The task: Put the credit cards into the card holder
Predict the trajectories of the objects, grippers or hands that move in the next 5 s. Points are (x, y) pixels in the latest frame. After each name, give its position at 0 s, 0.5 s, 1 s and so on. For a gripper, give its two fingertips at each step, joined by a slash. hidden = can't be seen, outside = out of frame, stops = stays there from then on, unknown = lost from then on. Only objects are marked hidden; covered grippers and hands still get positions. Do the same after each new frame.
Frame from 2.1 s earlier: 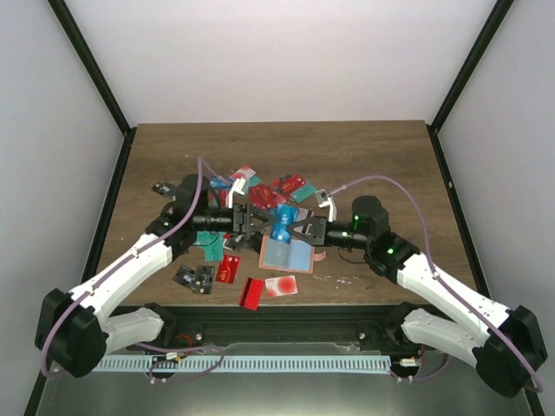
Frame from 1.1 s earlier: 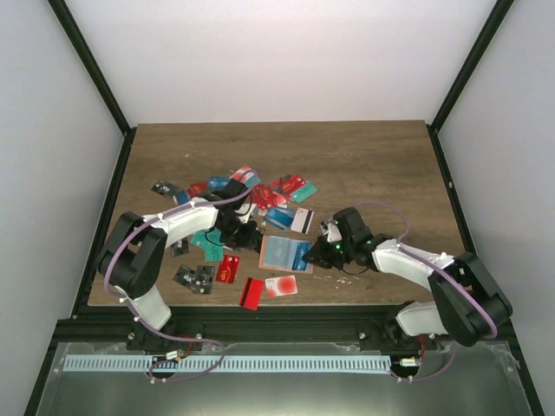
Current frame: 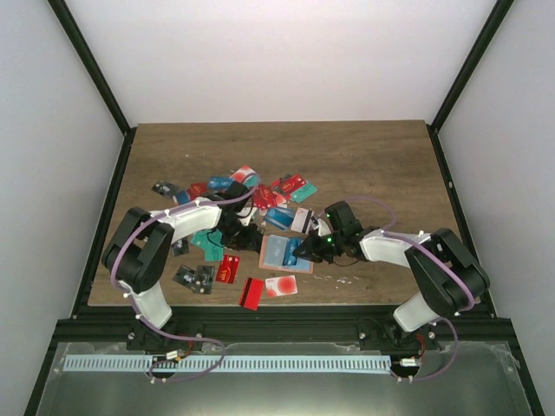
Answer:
blue credit card: (292, 252) (293, 252) (293, 252) (291, 252) (286, 252) (284, 253) (280, 253) (272, 252) stops
robot's left gripper: (252, 248)/(255, 249) (253, 250)/(255, 250) (253, 251)/(255, 251) (253, 251)/(255, 251) (254, 251)/(256, 251) (254, 251)/(256, 252) (256, 255)/(258, 255) (256, 255)/(258, 254) (256, 254)/(257, 254) (253, 247)/(255, 247) (241, 267)/(245, 267)
robot's right gripper: (294, 253)/(294, 254) (293, 253)/(293, 254) (296, 254)/(296, 254) (294, 254)/(294, 254) (289, 253)/(290, 254) (287, 255)/(287, 255) (284, 256)/(284, 256) (273, 252)/(275, 255) (268, 247)/(278, 254) (263, 251)/(282, 259) (271, 259)/(296, 268)

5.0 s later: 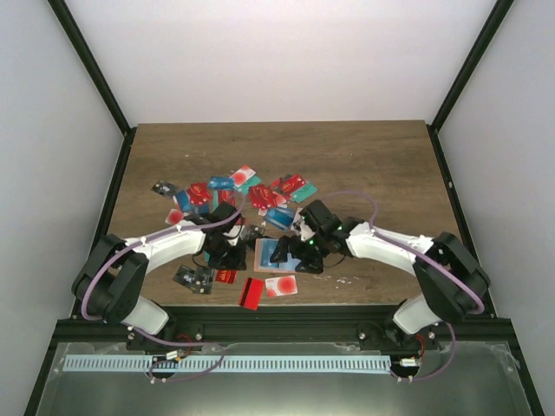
red card with black stripe: (251, 293) (251, 293) (255, 294) (256, 294) (255, 294) (254, 293) (238, 290) (236, 250) (267, 217) (278, 209) (277, 220)
robot's left gripper: (241, 268)/(245, 268) (244, 286)/(248, 286) (247, 293)/(251, 293) (246, 294)/(250, 295) (246, 295)/(250, 295) (244, 297)/(248, 297) (231, 279)/(237, 279) (212, 248)/(224, 245) (249, 220)/(261, 221) (266, 198)/(271, 198) (271, 207)/(271, 207)
robot's right gripper: (270, 261)/(295, 270) (263, 306)/(288, 316) (251, 305)/(269, 314) (255, 304)/(266, 311) (251, 304)/(259, 310) (250, 307)/(254, 310) (237, 305)/(237, 305) (228, 276)/(228, 276) (273, 233)/(273, 233) (282, 230)/(282, 230) (279, 230)/(279, 230)

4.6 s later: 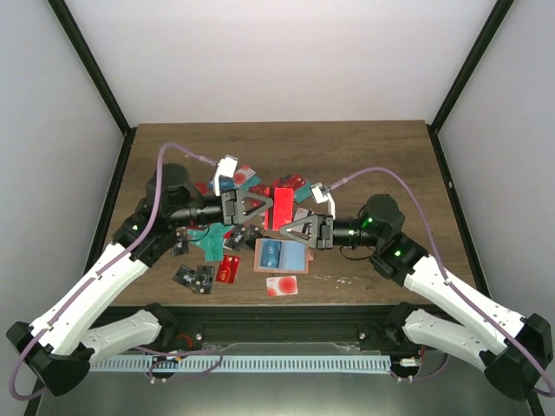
red card with black stripe: (278, 209) (277, 224) (276, 239) (275, 251) (278, 252) (278, 253) (278, 253) (280, 253) (279, 254) stops
robot's left gripper: (269, 202)/(272, 202) (270, 207)/(270, 207) (276, 221)/(276, 221) (273, 249)/(273, 249) (277, 248)/(277, 248) (276, 247)/(276, 247) (275, 247)/(275, 247) (277, 248)/(277, 248) (279, 248)/(279, 248) (275, 249)/(275, 249) (274, 252)/(274, 252)
robot's right gripper: (281, 229)/(281, 229) (278, 231)/(278, 231) (293, 227)/(305, 232) (299, 252)/(314, 257) (303, 251)/(317, 255) (301, 253)/(314, 256) (300, 256)/(312, 259) (299, 257)/(313, 261) (297, 256)/(313, 260) (300, 253)/(319, 258) (296, 245)/(312, 250)

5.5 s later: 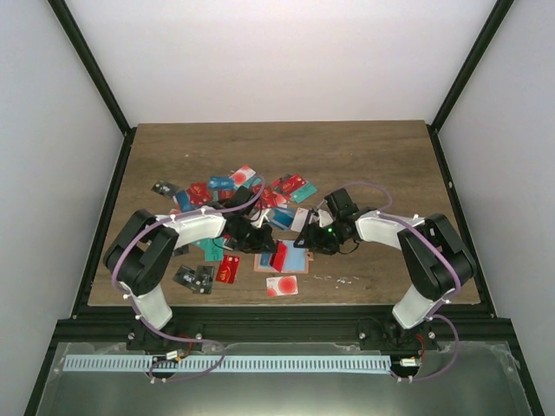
red card with black stripe: (277, 256) (281, 254) (286, 254) (288, 254) (291, 254) (295, 254) (295, 254) (294, 255) (289, 256) stops
robot's left gripper: (276, 251)/(277, 251) (279, 249)/(279, 249) (282, 249)/(282, 249) (284, 249)/(285, 249) (287, 249)/(287, 249) (291, 250)/(291, 250) (292, 251)/(294, 251) (286, 252)/(293, 251) (267, 245)/(285, 245) (234, 220)/(259, 218) (238, 240)/(259, 237)
robot's right gripper: (294, 246)/(308, 250) (294, 246)/(308, 250) (295, 247)/(308, 251) (295, 248)/(309, 251) (296, 251)/(309, 255) (296, 250)/(309, 255) (297, 251)/(311, 257) (303, 253)/(318, 258) (308, 249)/(325, 255) (307, 246)/(324, 253) (301, 249)/(316, 256)

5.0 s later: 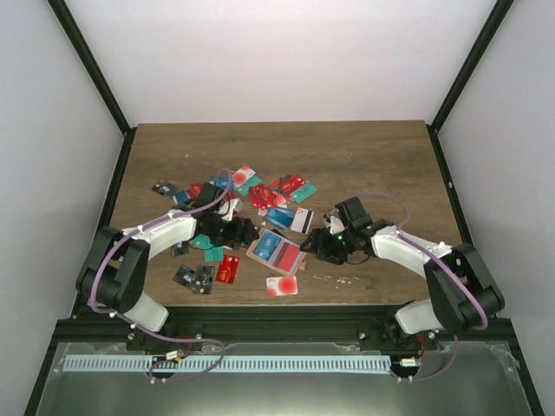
robot's left gripper: (238, 240)/(258, 236) (242, 244)/(260, 241) (250, 248)/(265, 244) (256, 246)/(269, 242) (266, 242)/(279, 240) (263, 242)/(274, 241) (257, 247)/(269, 246) (253, 245)/(266, 243) (261, 238)/(274, 235) (284, 247)/(295, 245) (282, 235)/(290, 234)
robot's right gripper: (301, 249)/(316, 256) (296, 250)/(311, 259) (292, 250)/(305, 258) (291, 250)/(304, 259) (290, 250)/(302, 257) (289, 247)/(302, 255) (282, 234)/(295, 241) (282, 233)/(295, 240) (282, 234)/(296, 241) (292, 224)/(307, 231) (303, 231)/(317, 238)

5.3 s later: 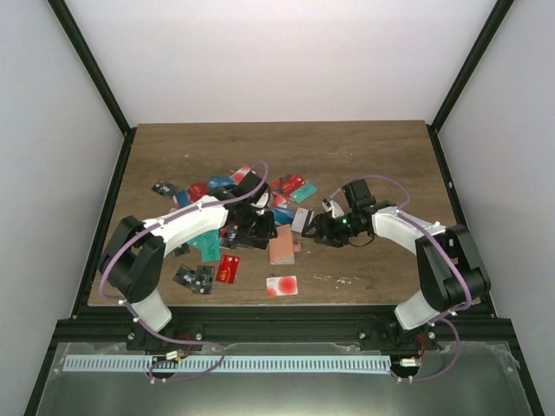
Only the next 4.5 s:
robot's left gripper: (269, 236)/(276, 235) (266, 246)/(278, 246) (268, 247)/(280, 247) stops
robot's right gripper: (302, 235)/(314, 241) (299, 239)/(310, 244) (296, 239)/(304, 241) (295, 242)/(303, 244) (299, 244)/(301, 245) (294, 241)/(298, 242) (292, 240)/(300, 241) (297, 234)/(308, 236) (301, 245)/(309, 246) (304, 247)/(304, 247)

